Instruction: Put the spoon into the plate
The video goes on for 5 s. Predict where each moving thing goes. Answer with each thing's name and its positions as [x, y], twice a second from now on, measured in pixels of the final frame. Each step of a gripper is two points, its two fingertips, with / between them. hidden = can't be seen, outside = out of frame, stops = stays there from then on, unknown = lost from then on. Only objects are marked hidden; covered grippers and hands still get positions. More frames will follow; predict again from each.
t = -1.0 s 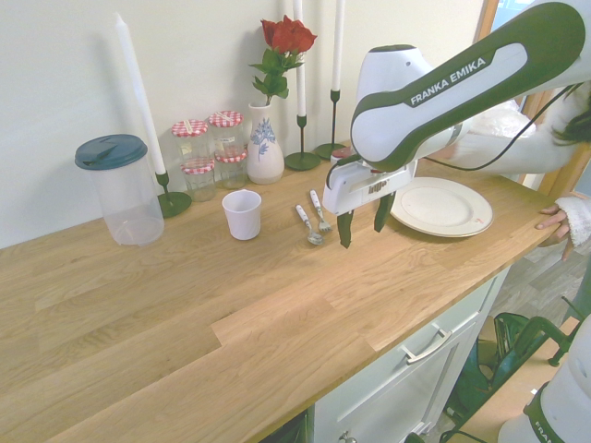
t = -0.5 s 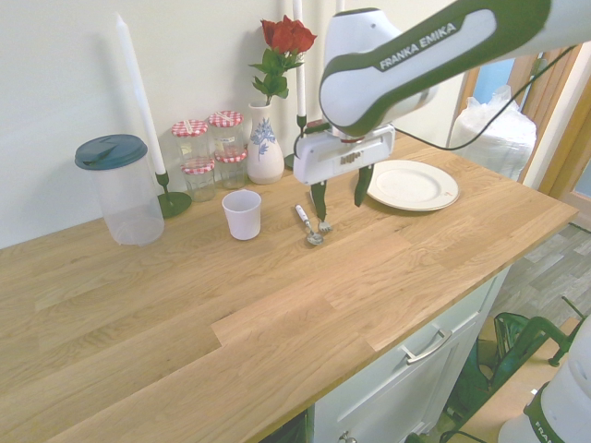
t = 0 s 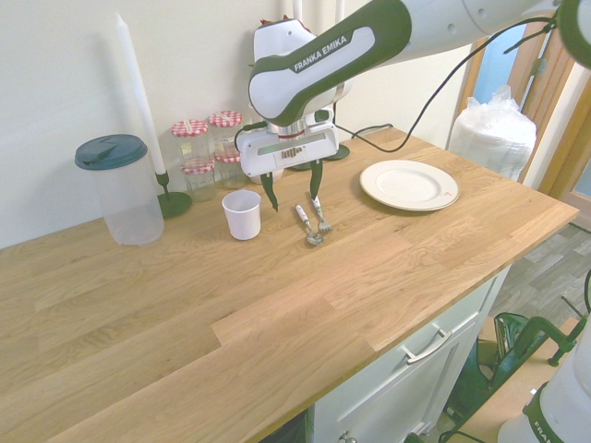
white-handled spoon: [309, 227] [309, 227] [309, 227] [309, 227] [309, 227] [308, 227] [303, 230] [303, 221] [326, 202] [378, 189] [415, 181]
robot gripper: [277, 211]/[313, 199] [278, 214]/[314, 205] [277, 218]/[312, 210] [276, 222]/[310, 215] [276, 223]/[308, 218] [281, 222]/[304, 218] [287, 221]/[297, 219] [289, 210]/[295, 208] [311, 192]/[318, 190] [364, 181]/[370, 180] [401, 174]/[408, 173]

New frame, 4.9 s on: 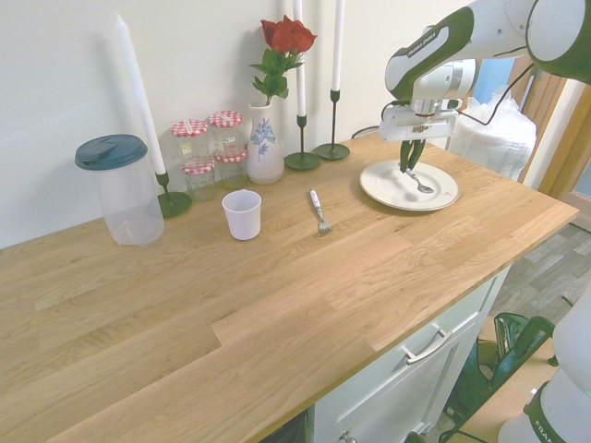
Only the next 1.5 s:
robot gripper: [403, 173]/[409, 172] [399, 177]/[405, 175] [396, 171]/[406, 169] [394, 151]/[409, 150]

